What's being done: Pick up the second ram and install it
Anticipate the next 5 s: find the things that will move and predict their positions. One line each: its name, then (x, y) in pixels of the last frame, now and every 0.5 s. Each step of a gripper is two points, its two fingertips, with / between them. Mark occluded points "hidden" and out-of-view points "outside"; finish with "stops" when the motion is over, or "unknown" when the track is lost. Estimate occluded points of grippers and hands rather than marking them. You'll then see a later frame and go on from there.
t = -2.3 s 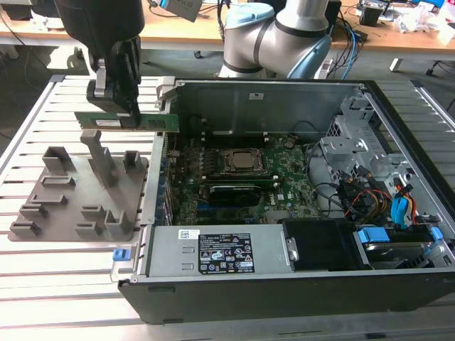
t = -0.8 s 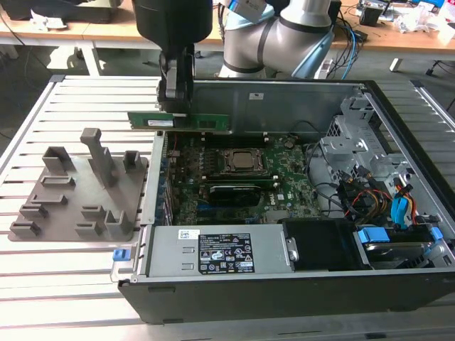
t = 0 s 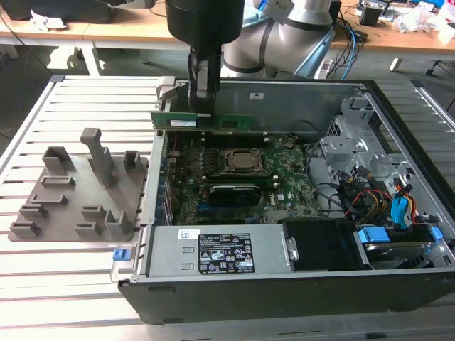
green RAM stick: (200, 121) (218, 121) (236, 122) (253, 122) (269, 122) (286, 122) (300, 123) (315, 123) (331, 122) (333, 122) (324, 122)
black robot gripper: (205, 128)/(205, 123) (223, 128)/(223, 123) (241, 128)/(241, 123) (258, 128)/(257, 123) (275, 128)/(274, 123) (291, 129)/(290, 124) (306, 129)/(304, 124) (321, 129)/(319, 124) (338, 129)/(335, 124) (339, 129)/(337, 124) (331, 129)/(328, 124)

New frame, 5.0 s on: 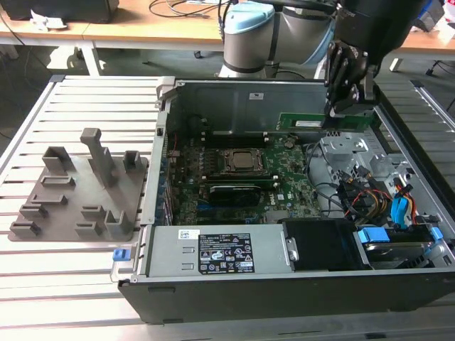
green RAM stick: (324, 122) (306, 123) (295, 125) (293, 129) (291, 134) (288, 138) (285, 138) (282, 137) (279, 133) stops
black robot gripper: (331, 129)/(328, 124) (312, 129)/(311, 124) (300, 131)/(299, 126) (298, 135)/(297, 130) (296, 140)/(294, 135) (293, 144)/(292, 139) (290, 144)/(288, 139) (286, 142)/(284, 138) (283, 138)/(282, 134) stops

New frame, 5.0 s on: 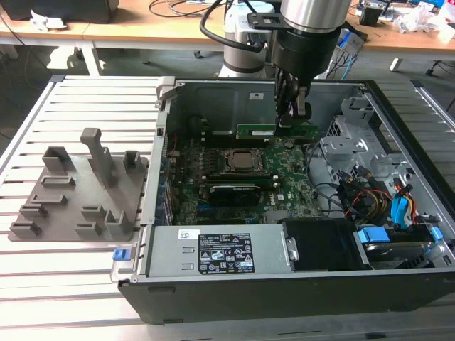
green RAM stick: (277, 131) (277, 132) (275, 136) (274, 140) (273, 142) (273, 144) (272, 146) (272, 149) (272, 150) (271, 152) (270, 154)
black robot gripper: (282, 136)/(281, 132) (282, 137)/(280, 133) (280, 141)/(278, 137) (279, 145)/(277, 140) (278, 146)/(277, 142) (277, 148)/(276, 144) (277, 151)/(275, 146) (276, 153)/(275, 149) (276, 154)/(275, 150) (275, 156)/(274, 152) (274, 158)/(273, 154)

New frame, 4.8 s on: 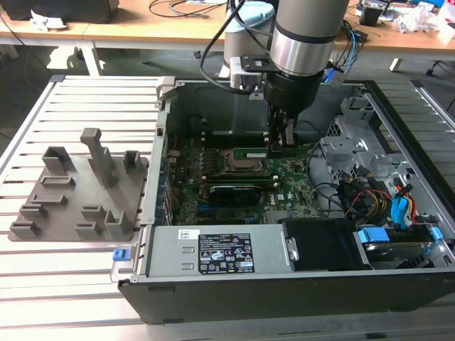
green RAM stick: (271, 153) (269, 155) (267, 156) (265, 157) (264, 158) (262, 159) (260, 160) (259, 163) (258, 165) (258, 168) (253, 170)
black robot gripper: (274, 158)/(273, 153) (273, 159)/(272, 155) (272, 161)/(270, 156) (270, 162)/(268, 157) (268, 163)/(266, 158) (265, 164)/(265, 159) (263, 165)/(263, 160) (263, 167)/(262, 162) (262, 169)/(261, 165) (262, 171)/(261, 167) (257, 174)/(256, 169)

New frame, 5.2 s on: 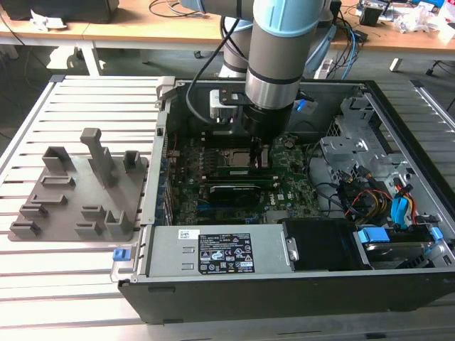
green RAM stick: (251, 171) (244, 171) (240, 171) (241, 171) stops
black robot gripper: (255, 175)/(254, 170) (247, 175)/(247, 170) (243, 175)/(243, 170) (243, 175)/(243, 171) stops

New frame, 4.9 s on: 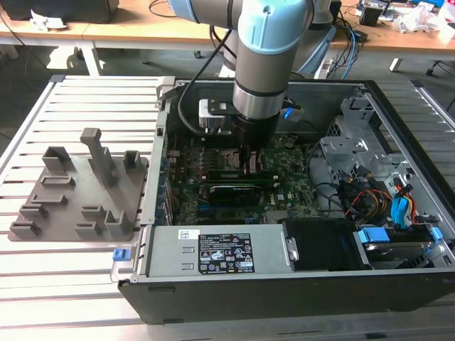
black robot gripper: (245, 178)/(245, 174) (245, 179)/(245, 174) (245, 180)/(245, 174) (245, 173)/(245, 168) (246, 166)/(246, 161) (247, 163)/(246, 159) (250, 164)/(250, 161) (264, 168)/(264, 165) (269, 172)/(269, 168) (265, 174)/(264, 170) (251, 172)/(250, 169)

